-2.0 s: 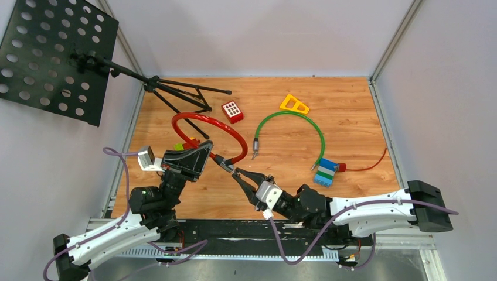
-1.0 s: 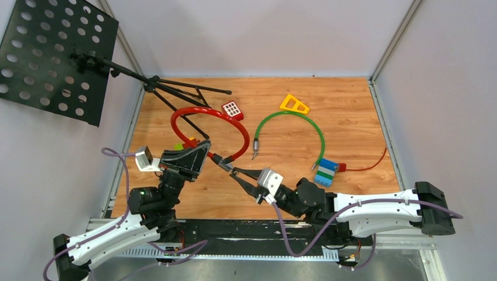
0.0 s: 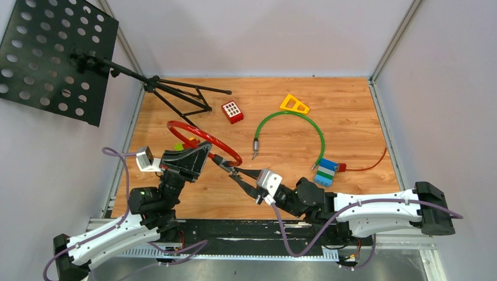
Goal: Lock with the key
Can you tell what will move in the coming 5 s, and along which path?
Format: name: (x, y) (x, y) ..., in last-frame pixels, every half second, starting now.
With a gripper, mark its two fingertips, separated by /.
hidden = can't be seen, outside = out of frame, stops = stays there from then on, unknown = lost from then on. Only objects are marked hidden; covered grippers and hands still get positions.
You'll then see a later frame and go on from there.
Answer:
red cable lock: (205, 145) (203, 147) (203, 149) (203, 151) (202, 152) (202, 153) (201, 157) (208, 147) (208, 140) (208, 142) (216, 132)
small silver keys: (235, 173) (235, 176) (235, 175) (235, 176) (235, 175) (235, 174) (237, 169) (244, 166) (254, 169) (255, 172) (257, 181)
robot's right gripper: (230, 175)/(233, 169) (227, 184)/(234, 169) (233, 179)/(239, 166) (233, 174)/(238, 164) (232, 176)/(235, 170) (232, 177)/(234, 171) (233, 169)/(234, 168) (236, 161)/(237, 159) (237, 158)/(238, 157) (238, 159)/(239, 158) (250, 180)/(251, 179)

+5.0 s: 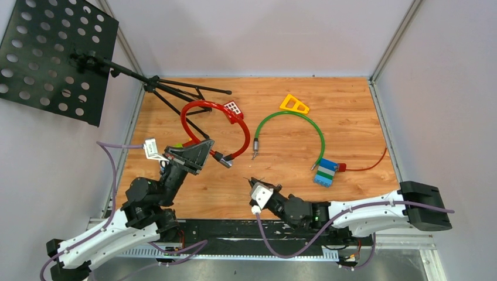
red cable lock: (215, 132) (224, 132) (232, 142) (233, 145) (234, 143) (239, 143) (244, 144) (245, 146) (232, 154) (224, 161) (218, 166)
small silver keys: (256, 181) (263, 187) (265, 181) stops
robot's left gripper: (212, 139)/(212, 139) (214, 142)/(214, 142) (218, 154)/(218, 154) (218, 155)/(219, 155) (221, 154)/(221, 154) (225, 153)/(225, 153) (228, 155)/(228, 155) (232, 156)/(232, 157) (215, 163)/(215, 163) (206, 172)/(210, 171) (197, 174)/(212, 168)
robot's right gripper: (250, 180)/(251, 178) (265, 179)/(266, 178) (270, 184)/(271, 183) (268, 185)/(272, 181) (257, 165)/(266, 160) (253, 156)/(261, 153) (259, 152)/(260, 151) (263, 155)/(265, 155) (262, 156)/(274, 154) (265, 159)/(278, 158) (262, 156)/(276, 155)

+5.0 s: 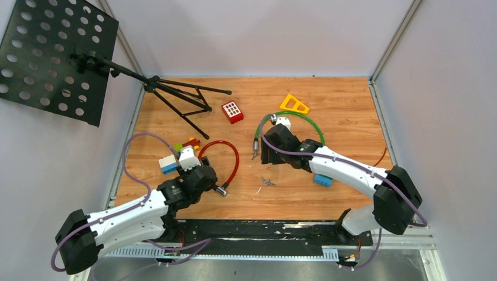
green cable lock: (289, 137) (289, 137) (289, 137) (289, 137) (290, 138) (289, 139) (284, 140) (280, 142) (276, 145) (275, 147) (273, 149)
robot's left gripper: (198, 174)/(212, 169) (197, 145)/(218, 142) (207, 132)/(224, 130) (219, 138)/(235, 137) (232, 138)/(249, 139) (247, 138)/(258, 140) (255, 140)/(260, 142) (257, 143)/(259, 143) (256, 144)/(258, 145) (257, 148)/(258, 150) (259, 151)/(260, 153)
robot's right gripper: (263, 157)/(277, 156) (249, 137)/(264, 137) (254, 130)/(266, 131) (260, 128)/(262, 128) (263, 132)/(264, 132) (256, 127)/(257, 128) (253, 127)/(254, 127) (249, 134)/(250, 135) (258, 122)/(271, 125) (270, 127)/(283, 117) (270, 134)/(274, 118)

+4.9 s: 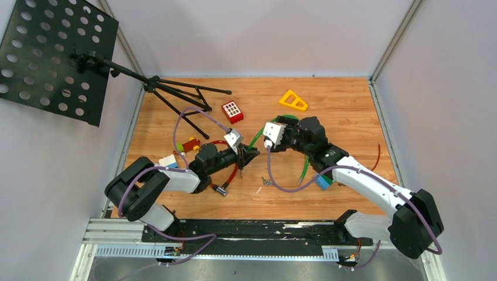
robot's right gripper: (270, 136)/(275, 120) (269, 127)/(270, 115) (271, 123)/(270, 121) (274, 127)/(274, 124) (273, 128)/(273, 125) (274, 127)/(274, 125) (274, 133)/(277, 117) (294, 141)/(312, 138) (302, 165)/(318, 169) (302, 160)/(311, 164) (297, 160)/(303, 161)

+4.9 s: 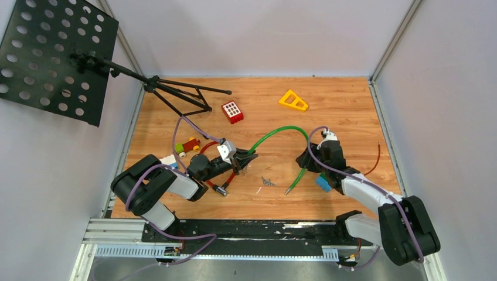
green cable lock: (276, 156) (280, 151) (283, 147) (289, 143) (290, 144) (280, 141) (265, 137) (259, 144) (254, 150) stops
robot's left gripper: (257, 153)/(257, 154) (257, 152)/(257, 152) (256, 149)/(256, 150) (250, 150)/(250, 151) (246, 166)/(246, 167) (248, 160)/(248, 161) (236, 159)/(236, 160) (229, 172)/(229, 173) stops
robot's right gripper: (297, 159)/(304, 161) (298, 160)/(301, 161) (311, 148)/(313, 149) (327, 130)/(329, 130) (327, 130)/(328, 130) (319, 122)/(320, 123) (289, 117)/(292, 118) (279, 119)/(282, 119) (274, 122)/(277, 122) (271, 124)/(274, 124) (269, 127)/(272, 127)

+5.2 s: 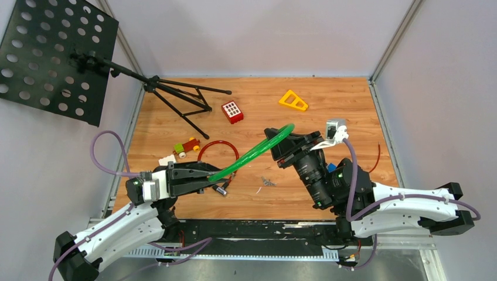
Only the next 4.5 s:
green cable lock: (252, 153) (249, 152) (241, 160) (224, 172) (217, 177) (220, 175) (225, 161) (234, 147) (236, 143) (240, 141)
robot's left gripper: (229, 176)/(229, 177) (230, 174)/(230, 176) (224, 179)/(224, 180) (210, 191)/(210, 193) (205, 204)/(205, 206) (204, 198)/(204, 200) (207, 173)/(208, 175) (226, 143)/(227, 145) (230, 141)/(231, 143) (234, 143)/(235, 145)
robot's right gripper: (267, 129)/(270, 128) (260, 130)/(263, 129) (249, 139)/(252, 138) (229, 148)/(232, 148) (219, 156)/(222, 156) (227, 161)/(231, 160) (233, 159)/(237, 158) (248, 158)/(252, 157) (251, 153)/(255, 151) (257, 144)/(260, 142)

